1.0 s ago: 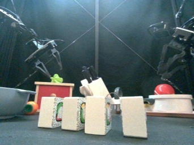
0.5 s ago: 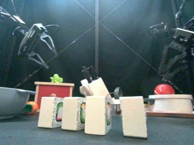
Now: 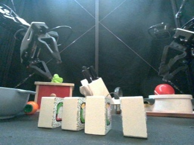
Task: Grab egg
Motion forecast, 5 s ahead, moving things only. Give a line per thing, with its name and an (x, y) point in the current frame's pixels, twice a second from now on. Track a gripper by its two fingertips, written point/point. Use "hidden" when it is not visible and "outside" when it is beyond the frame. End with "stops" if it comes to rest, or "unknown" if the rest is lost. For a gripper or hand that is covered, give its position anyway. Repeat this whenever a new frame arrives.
egg: hidden hidden hidden hidden hidden hidden (79, 95) (86, 94) hidden hidden hidden
left gripper: (52, 79)/(60, 63) (53, 98)/(68, 91) (53, 106)/(69, 101) (56, 109)/(73, 104) (60, 107)/(75, 102) (66, 100)/(78, 96) (73, 93)/(82, 90) (83, 90)/(90, 90) (90, 94)/(96, 95) (92, 101)/(98, 100) (93, 106)/(100, 105)
right gripper: (159, 75)/(163, 81) (159, 75)/(163, 81) (160, 75)/(164, 81) (160, 75)/(164, 81) (160, 75)/(164, 81) (160, 75)/(164, 81) (161, 75)/(165, 81) (162, 75)/(166, 81) (163, 76)/(166, 81) stops

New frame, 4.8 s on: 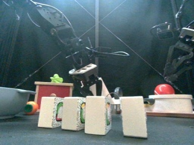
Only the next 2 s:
left gripper: (93, 104)/(99, 103) (94, 109)/(100, 107) (94, 110)/(101, 109) (93, 112)/(101, 111) (89, 113)/(103, 110)

